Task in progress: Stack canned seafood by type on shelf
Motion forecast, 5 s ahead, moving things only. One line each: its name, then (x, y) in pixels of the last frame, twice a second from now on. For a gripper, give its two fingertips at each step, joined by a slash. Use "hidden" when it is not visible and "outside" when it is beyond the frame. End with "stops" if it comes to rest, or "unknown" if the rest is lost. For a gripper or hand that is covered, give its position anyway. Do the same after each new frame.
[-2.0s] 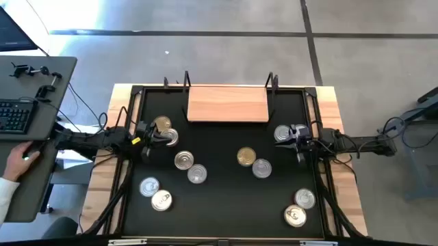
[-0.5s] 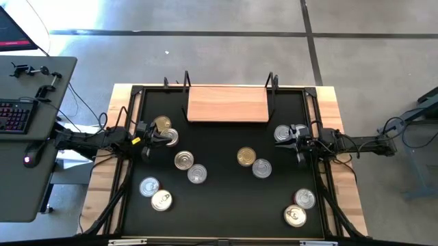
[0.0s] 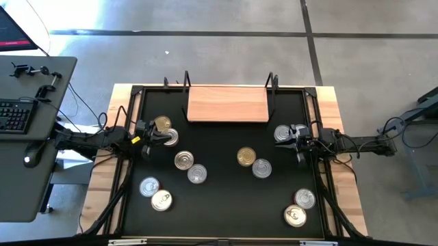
champagne-colored pull-tab can: (184, 160) (184, 160) (184, 160) (184, 160) (184, 159) (185, 158) (186, 156) (188, 153) (195, 152) (205, 136) (209, 117)
left gripper: (172, 136)/(172, 139) (178, 145)/(179, 152) (184, 153)/(187, 166) (180, 154)/(190, 167) (176, 153)/(191, 166) (176, 152)/(191, 164) (177, 149)/(193, 162) (179, 147)/(194, 160) (188, 144)/(199, 161) (198, 128)/(209, 145) (207, 109)/(210, 126)

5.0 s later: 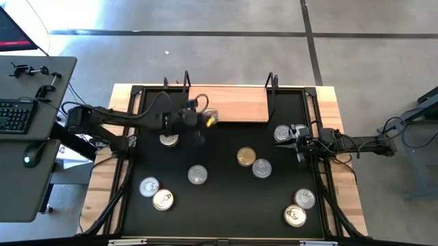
champagne-colored pull-tab can: (209, 117) (203, 137) (197, 140) hidden hidden hidden (207, 111) (203, 103) (202, 100) (200, 98) (200, 96)
left gripper: (207, 109)/(210, 126) (203, 125)/(203, 143) (196, 130)/(197, 147) (196, 130)/(198, 147) (197, 126)/(201, 144) (203, 125)/(207, 143) (207, 103)/(210, 120) (202, 94)/(206, 111) (201, 91)/(205, 110) (201, 89)/(205, 108) (205, 96)/(208, 116)

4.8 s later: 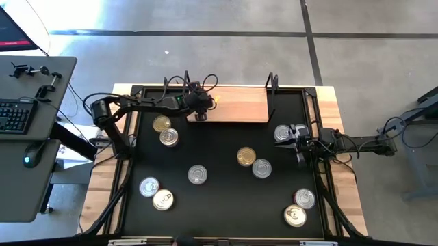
silver can: (261, 168) (261, 168) (261, 168) (261, 168) (261, 168) (261, 168) (261, 168) (261, 167) (258, 165) (253, 166) (247, 161)
left gripper: (201, 87)/(205, 107) (212, 109)/(212, 130) (223, 132)/(220, 153) (231, 149)/(225, 170) (230, 151)/(224, 172) (220, 147)/(217, 165) (211, 143)/(210, 158) (207, 141)/(207, 154) stops
right gripper: (274, 145)/(274, 143) (274, 145)/(274, 143) (274, 145)/(274, 143) (274, 145)/(274, 143) (271, 149)/(274, 145) (263, 160)/(271, 150) (255, 170)/(269, 156) (252, 173)/(269, 158) (250, 172)/(268, 159) (245, 172)/(263, 160) (239, 167)/(256, 156)

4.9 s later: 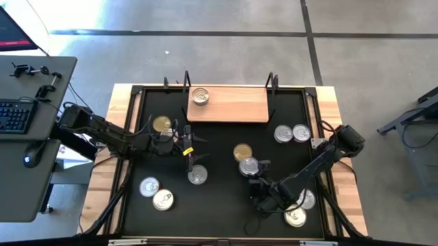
silver can: (249, 167) (238, 138) (230, 124) (224, 118) (223, 114) (225, 109) (223, 102) (224, 98) (228, 95) stops
left gripper: (209, 141)/(209, 154) (209, 141)/(209, 154) (205, 141)/(205, 154) (198, 141)/(199, 154) stops
right gripper: (241, 173)/(258, 161) (230, 145)/(247, 133) (223, 131)/(238, 118) (219, 126)/(230, 111) (219, 121)/(228, 106) (221, 116)/(230, 101) (219, 110)/(228, 95) (220, 106)/(229, 90) (224, 103)/(233, 88) stops

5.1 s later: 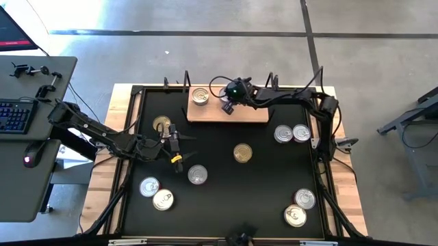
left gripper: (197, 138)/(198, 152) (196, 139)/(198, 152) (197, 140)/(200, 153) (201, 142)/(204, 155) stops
right gripper: (221, 103)/(234, 87) (216, 115)/(235, 99) (231, 169)/(246, 153) (261, 172)/(282, 160) (272, 158)/(288, 142) (280, 148)/(291, 129) (284, 146)/(292, 126) (280, 151)/(289, 133) (262, 167)/(274, 151) (255, 176)/(269, 161) (258, 179)/(273, 166)

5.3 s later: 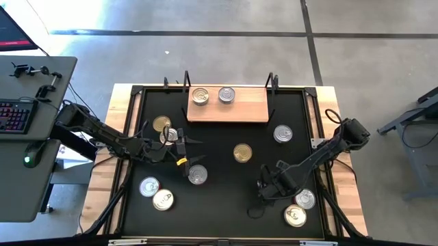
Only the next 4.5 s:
gold can: (242, 153) (242, 153) (242, 152) (242, 152) (242, 152) (242, 151) (243, 150) (244, 149) (245, 147) (247, 144)
silver can with red label: hidden (255, 166) (253, 175) (251, 172) (247, 169) (241, 167) (234, 164) (233, 163) (234, 161) (233, 154)
left gripper: (204, 143)/(206, 156) (204, 143)/(206, 156) (204, 143)/(206, 156) (204, 143)/(206, 156) (206, 144)/(207, 157) (215, 149)/(215, 163) (225, 154)/(222, 169) (229, 154)/(225, 170) (232, 152)/(227, 170) (231, 146)/(229, 164)
right gripper: (261, 182)/(276, 170) (249, 174)/(263, 159) (249, 184)/(259, 167) (246, 181)/(257, 164) (243, 178)/(254, 162) (239, 176)/(248, 160) (234, 175)/(243, 158) (234, 173)/(243, 157) (234, 171)/(244, 157) (239, 170)/(251, 154)

